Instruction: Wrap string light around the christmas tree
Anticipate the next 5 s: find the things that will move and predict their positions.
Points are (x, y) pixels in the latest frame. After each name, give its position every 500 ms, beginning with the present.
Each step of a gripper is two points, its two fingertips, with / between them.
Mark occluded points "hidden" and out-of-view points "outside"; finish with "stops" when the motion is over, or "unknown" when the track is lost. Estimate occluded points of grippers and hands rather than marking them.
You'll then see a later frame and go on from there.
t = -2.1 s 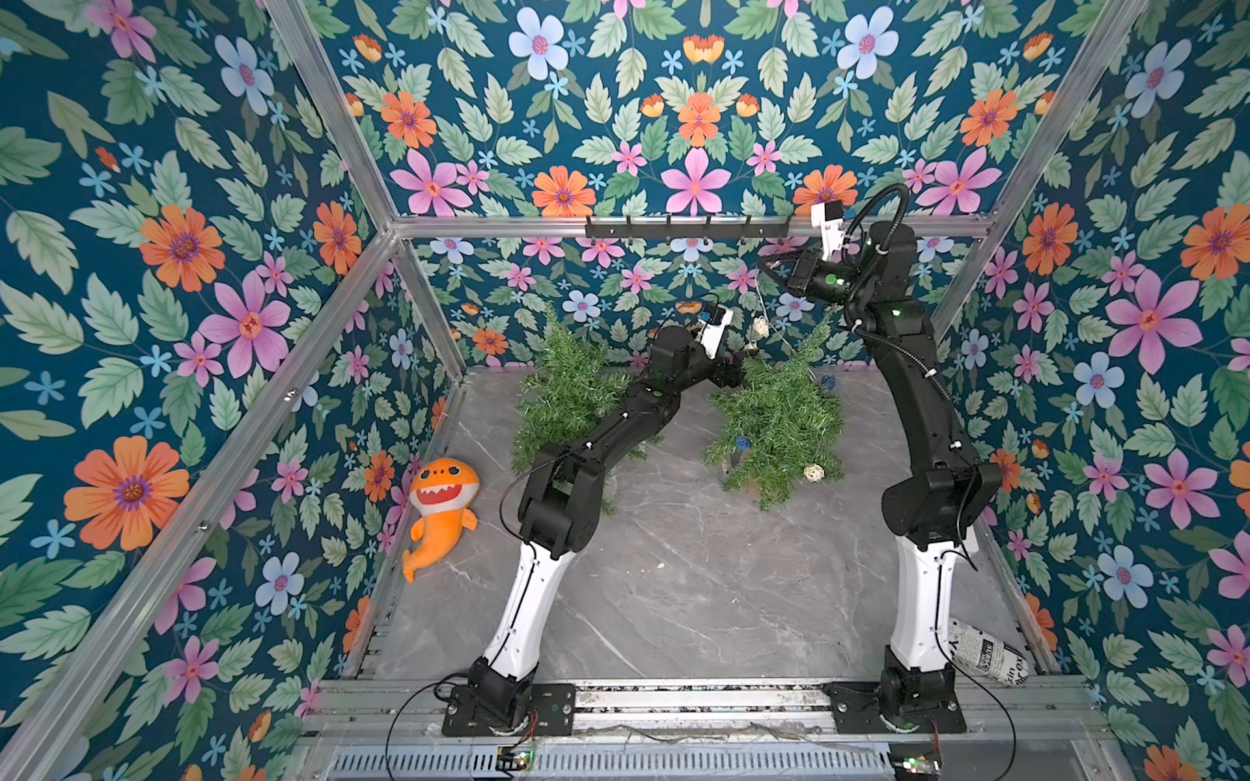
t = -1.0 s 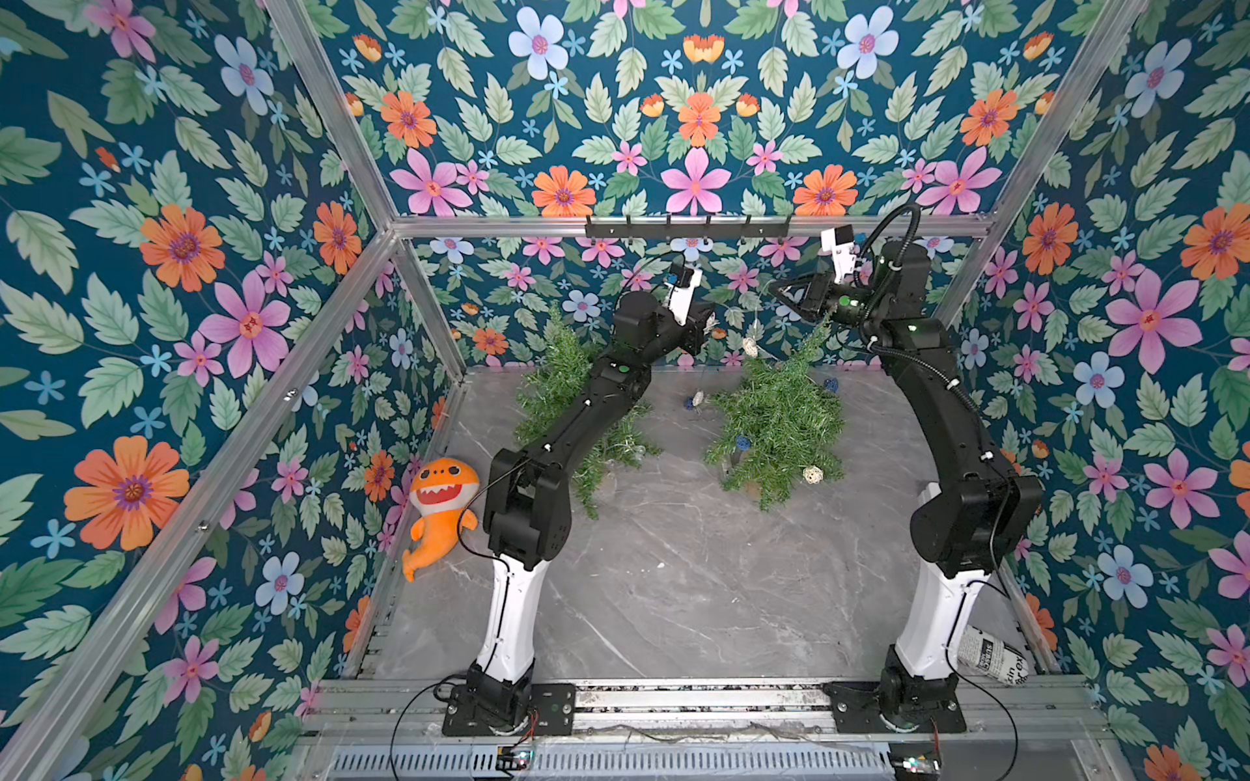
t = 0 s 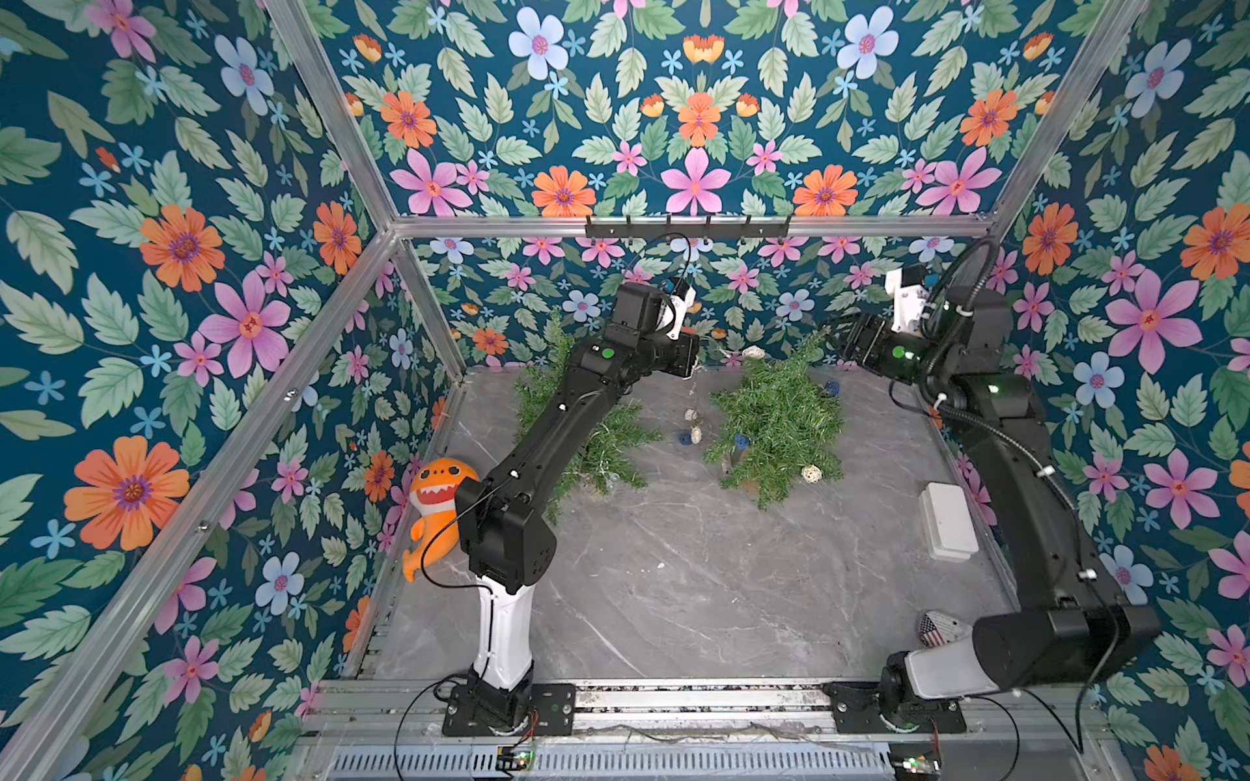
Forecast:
string light with white and blue balls: (750, 422) (746, 426) (743, 431) (741, 433) (738, 444) (755, 471) (776, 477) (778, 480) (774, 484) (775, 484) (789, 471)
robot's left gripper: (697, 349)/(698, 349) (687, 367)/(687, 367) (687, 376)/(687, 376) (684, 385)/(685, 385) (675, 375)/(676, 375) (698, 429)/(698, 429) (741, 456)/(741, 456) (727, 439)/(744, 445) (682, 481)/(707, 498) (738, 519)/(759, 549) (755, 507)/(774, 537)
robot's right gripper: (820, 324)/(839, 335) (790, 440)/(814, 443) (701, 486)/(724, 478) (661, 441)/(683, 437) (676, 459)/(677, 459) (749, 496)/(750, 496) (797, 484)/(798, 484) (811, 468)/(812, 468) (792, 483)/(793, 483) (789, 483)/(789, 483) (816, 457)/(817, 457)

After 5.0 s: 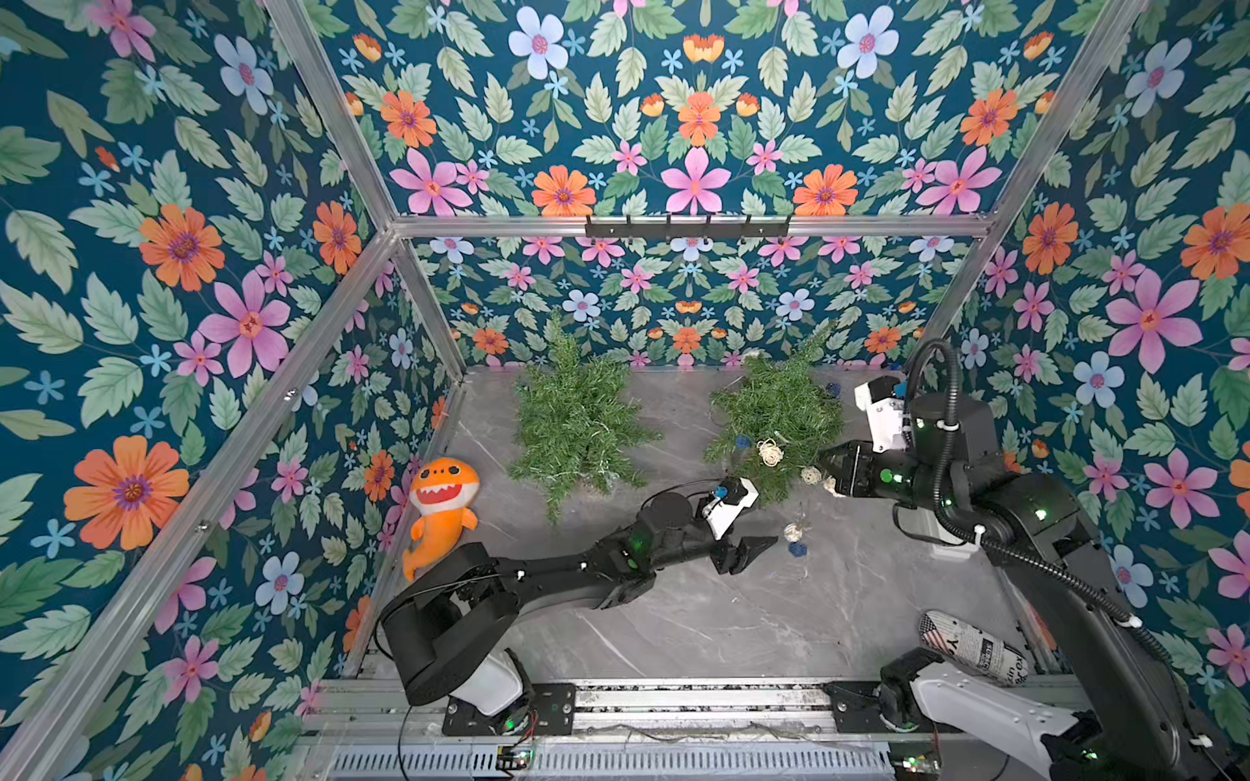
string light with white and blue balls: (789, 471) (801, 449) (797, 437) (797, 437) (797, 437) (797, 437) (801, 434) (807, 430) (803, 414) (789, 408) (784, 410)
robot's left gripper: (755, 507)/(774, 537) (741, 493)/(759, 517) (734, 490)/(752, 511) (738, 487)/(755, 507) (744, 485)/(761, 502) (741, 484)/(759, 500) (734, 466)/(753, 481) (702, 421)/(722, 428) (695, 374)/(715, 380) (721, 355)/(740, 362) (703, 341)/(722, 351)
robot's right gripper: (816, 457)/(817, 457) (834, 380)/(835, 380) (833, 404)/(859, 405) (848, 457)/(873, 465) (826, 483)/(842, 488) (821, 464)/(831, 466) (845, 456)/(845, 456) (898, 409)/(899, 409) (886, 353)/(887, 353) (857, 312)/(857, 312) (773, 271)/(774, 271)

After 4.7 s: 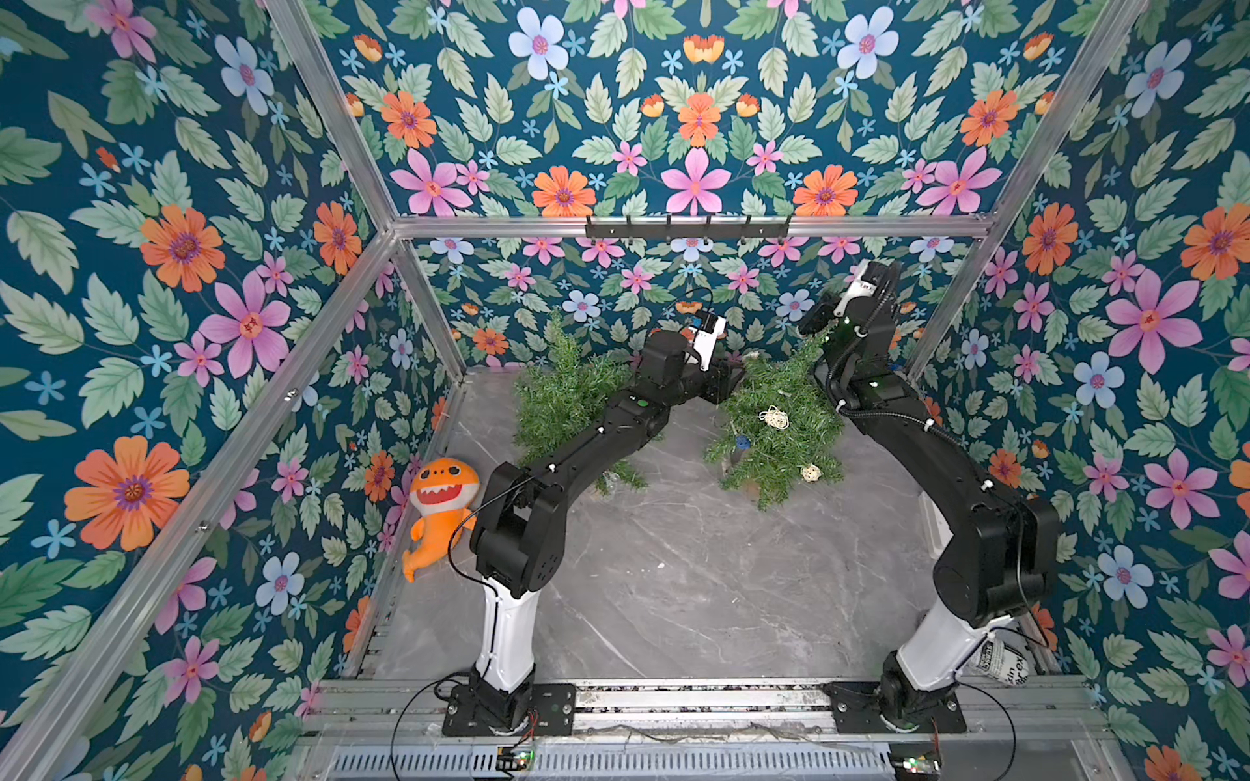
string light with white and blue balls: (787, 414) (782, 408) (778, 403) (774, 399) (772, 400) (763, 410) (766, 424) (774, 439) stops
robot's left gripper: (726, 358)/(744, 366) (703, 341)/(725, 354) (721, 341)/(740, 359) (737, 332)/(749, 342) (743, 334)/(743, 334) (723, 364)/(723, 364) (747, 423)/(748, 423) (792, 439)/(793, 439) (769, 470)/(787, 474) (669, 494)/(700, 506) (505, 495)/(547, 486)
robot's right gripper: (828, 293)/(829, 293) (760, 275)/(761, 275) (753, 284)/(753, 284) (750, 290)/(751, 290) (767, 293)/(775, 295) (826, 317)/(842, 326) (837, 358)/(854, 367) (841, 381)/(860, 390) (843, 400)/(862, 408) (859, 477)/(882, 487) (880, 503)/(910, 517)

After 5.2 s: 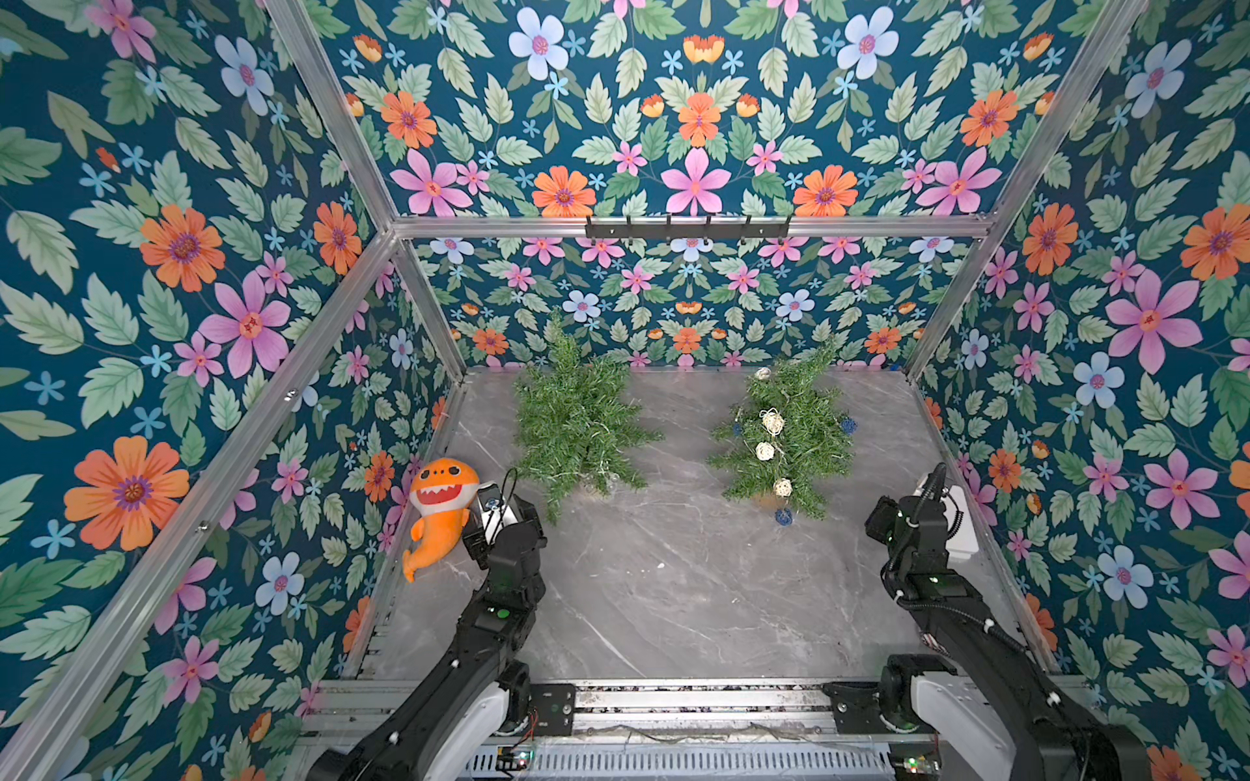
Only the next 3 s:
robot's left gripper: (474, 514)/(513, 499) (473, 500)/(511, 488) (482, 482)/(519, 472) (478, 482)/(526, 470) (489, 475)/(537, 468) stops
robot's right gripper: (880, 501)/(909, 515) (868, 488)/(897, 499) (857, 480)/(892, 490) stops

